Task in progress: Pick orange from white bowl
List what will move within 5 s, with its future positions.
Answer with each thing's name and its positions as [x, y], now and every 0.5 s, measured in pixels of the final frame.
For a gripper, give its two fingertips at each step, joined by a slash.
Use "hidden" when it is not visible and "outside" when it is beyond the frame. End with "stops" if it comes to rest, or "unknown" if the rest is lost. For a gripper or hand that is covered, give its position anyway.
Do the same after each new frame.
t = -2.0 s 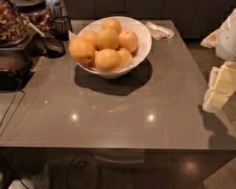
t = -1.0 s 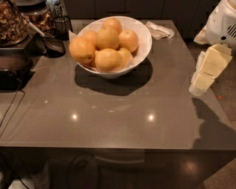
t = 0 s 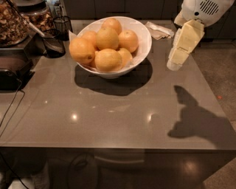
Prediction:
robot gripper: [172, 68]/[175, 23] [157, 55]/[164, 16] [138, 43]/[146, 8] [128, 40]/[137, 8] [119, 37]/[128, 8] [112, 37]/[122, 10] [105, 37]/[116, 13] [104, 37]/[117, 18] [104, 38]/[117, 22] [103, 39]/[117, 26] [104, 40]/[117, 29]

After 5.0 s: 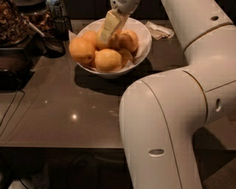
greenish orange: [107, 39] [108, 39] [108, 38] [108, 38] [108, 38] [108, 38] [107, 37] [106, 33] [105, 34] [107, 40] [107, 40]
robot gripper: [104, 40]/[117, 29] [102, 43]/[116, 31] [101, 46]/[115, 32] [101, 47]/[114, 34] [102, 46]/[114, 35] [103, 45]/[114, 34] [103, 43]/[113, 32] [102, 38]/[112, 28] [100, 37]/[111, 27] [107, 28]/[110, 24] [106, 26]/[109, 23]

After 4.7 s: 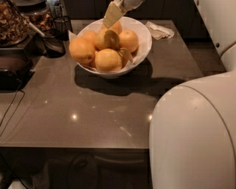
robot gripper: [106, 26]/[109, 23] [106, 26]/[109, 23] [103, 29]/[113, 20] [98, 32]/[120, 15] [97, 35]/[125, 16] [100, 37]/[128, 21] [101, 38]/[127, 26] [101, 39]/[125, 30] [101, 41]/[122, 32] [101, 42]/[118, 34] [100, 44]/[116, 35]

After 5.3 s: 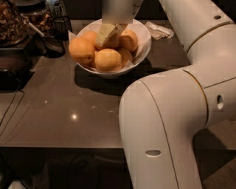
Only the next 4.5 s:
greenish orange: [107, 40] [107, 40] [107, 40] [107, 39] [107, 36] [108, 33] [110, 29] [110, 28] [109, 27] [107, 29]
robot gripper: [98, 44]/[115, 35] [98, 45]/[114, 35] [98, 45]/[114, 35] [99, 44]/[115, 34] [99, 40]/[115, 31] [99, 36]/[116, 29] [101, 32]/[118, 25] [100, 31]/[118, 24] [99, 30]/[118, 23] [96, 32]/[117, 27]

